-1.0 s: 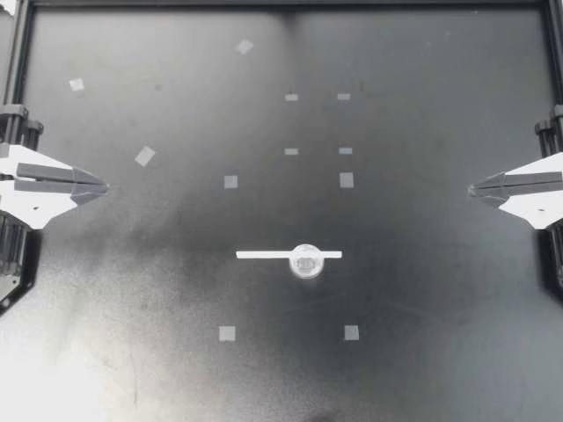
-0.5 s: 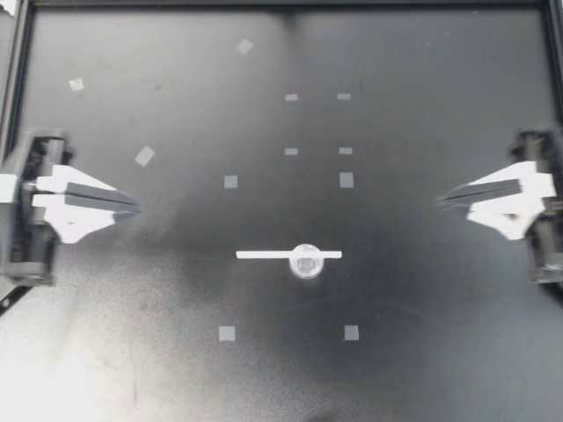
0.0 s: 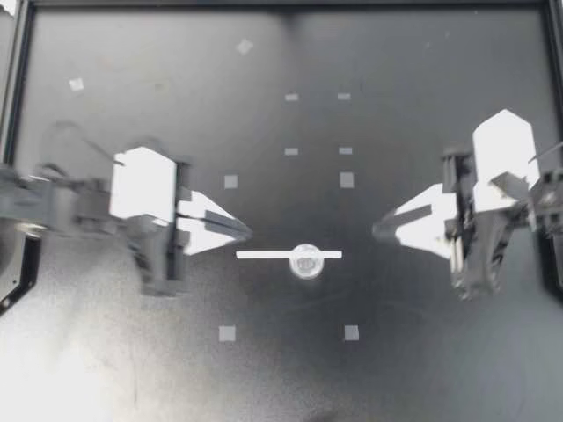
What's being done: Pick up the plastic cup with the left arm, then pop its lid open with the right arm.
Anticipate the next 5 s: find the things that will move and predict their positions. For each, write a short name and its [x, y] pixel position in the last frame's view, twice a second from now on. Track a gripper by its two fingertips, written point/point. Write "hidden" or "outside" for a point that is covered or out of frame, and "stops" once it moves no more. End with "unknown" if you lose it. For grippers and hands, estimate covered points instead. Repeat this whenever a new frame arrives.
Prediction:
clear plastic cup: [306, 261] [306, 261] [306, 261] [306, 261] [306, 261] [307, 267] [307, 268] [309, 259] [306, 235] [284, 187] [292, 191]
clear round plastic lid: [306, 261] [306, 261] [306, 261] [306, 261] [306, 261] [313, 267] [318, 269] [319, 259] [315, 234] [287, 185] [294, 189]
robot's left gripper: [238, 227]/[238, 227] [266, 238]/[266, 267] [273, 239]/[272, 290] [283, 236]/[283, 292] [286, 231]/[286, 286] [297, 228]/[298, 284] [302, 231]/[303, 284] [306, 248]/[306, 268] [307, 223]/[306, 246] [276, 175]/[280, 199] [290, 181]/[293, 206]
robot's right gripper: [384, 223]/[384, 223] [341, 254]/[341, 254] [323, 261]/[323, 261] [324, 261]/[324, 261] [318, 252]/[318, 252] [324, 254]/[324, 254] [326, 254]/[326, 254] [333, 253]/[333, 253] [384, 236]/[384, 236] [379, 244]/[379, 244] [360, 221]/[357, 209]

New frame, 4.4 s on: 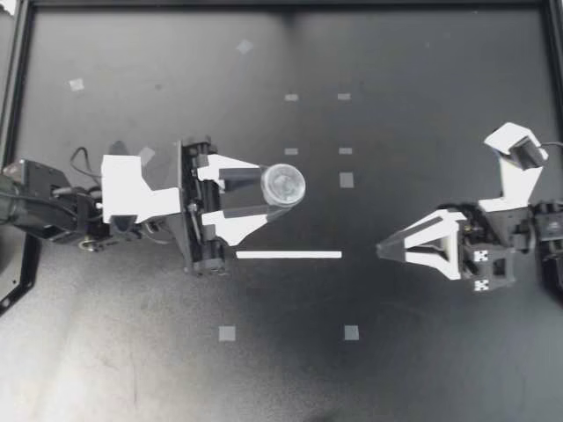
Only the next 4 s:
clear plastic cup: [282, 186] [290, 190] [298, 193] [300, 197] [302, 195] [302, 196] [306, 198] stops
clear round plastic lid: [285, 184] [293, 188] [301, 192] [302, 196] [331, 185] [373, 221] stops
robot's left gripper: [272, 173]/[275, 197] [290, 180]/[293, 205] [291, 181]/[294, 206] [294, 183]/[297, 208] [295, 184]/[298, 209] [295, 184]/[298, 209] [299, 187]/[301, 212] stops
robot's right gripper: [391, 243]/[391, 243] [359, 220]/[357, 214] [357, 202]/[353, 189] [343, 195]/[329, 192] [398, 177]/[367, 135] [396, 212]/[390, 141] stops

